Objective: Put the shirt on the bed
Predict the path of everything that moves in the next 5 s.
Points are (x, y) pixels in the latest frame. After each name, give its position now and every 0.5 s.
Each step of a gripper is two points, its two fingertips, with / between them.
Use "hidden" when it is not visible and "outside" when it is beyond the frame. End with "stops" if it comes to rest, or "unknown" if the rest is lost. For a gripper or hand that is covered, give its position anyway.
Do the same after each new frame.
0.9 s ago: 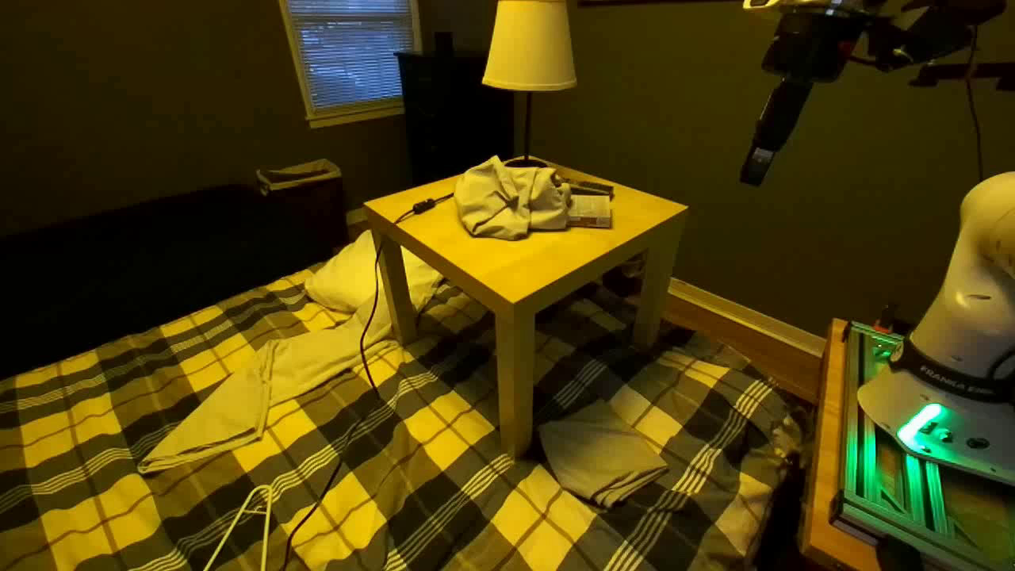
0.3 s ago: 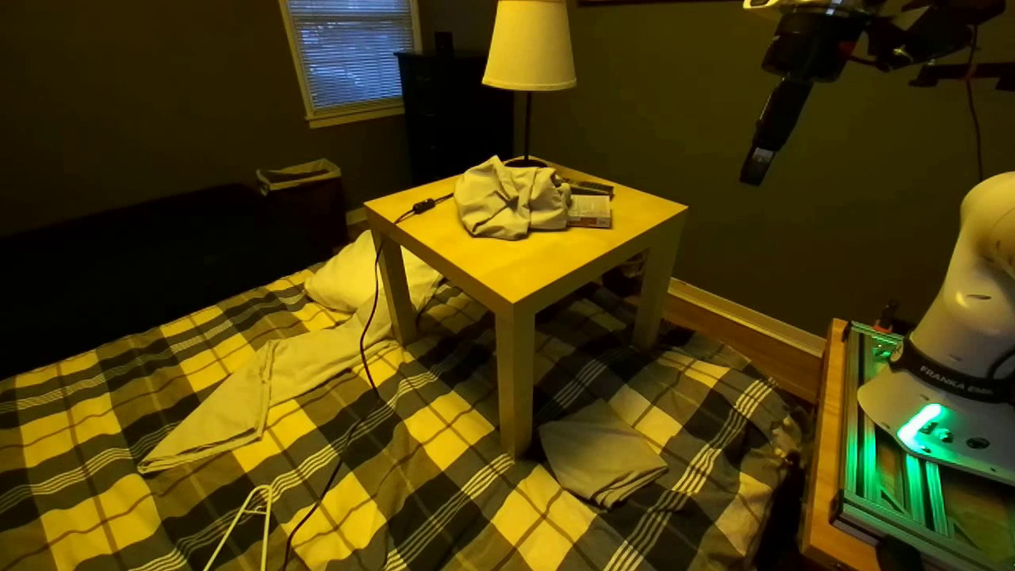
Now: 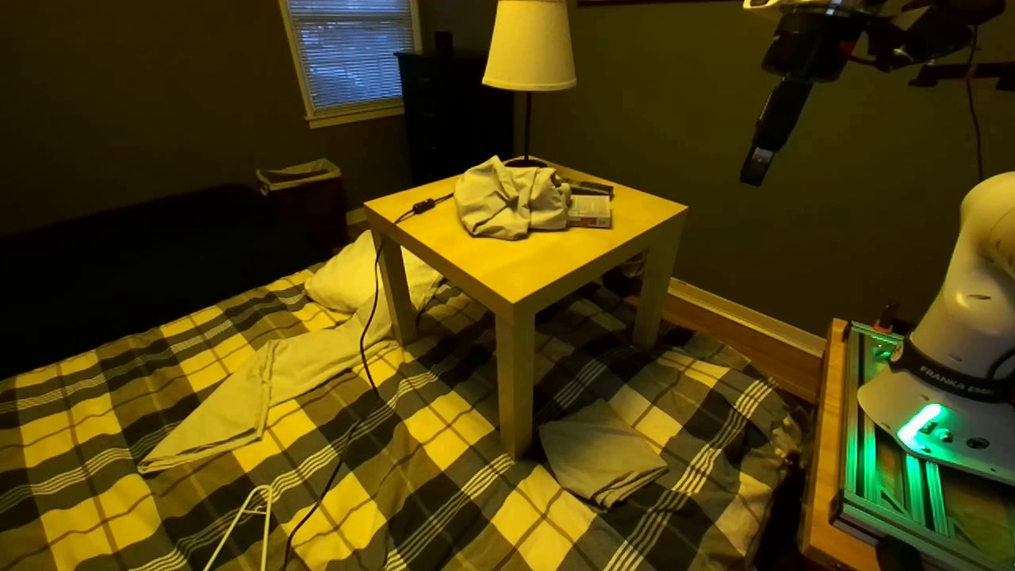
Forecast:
crumpled light grey shirt: (511, 200) (511, 200) (511, 200) (511, 200) (509, 201) (503, 201) (496, 203) (487, 189) (447, 194) (454, 293) (494, 431)
gripper: (746, 176)/(746, 184) (688, 154)/(674, 162) (626, 158)/(604, 169) (585, 165)/(558, 175) (560, 175)/(529, 182) (539, 189)/(522, 192) (522, 186)/(520, 187) (505, 156)/(503, 156) (467, 135)/(465, 134) (451, 181)/(450, 181) (497, 224)/(492, 228)

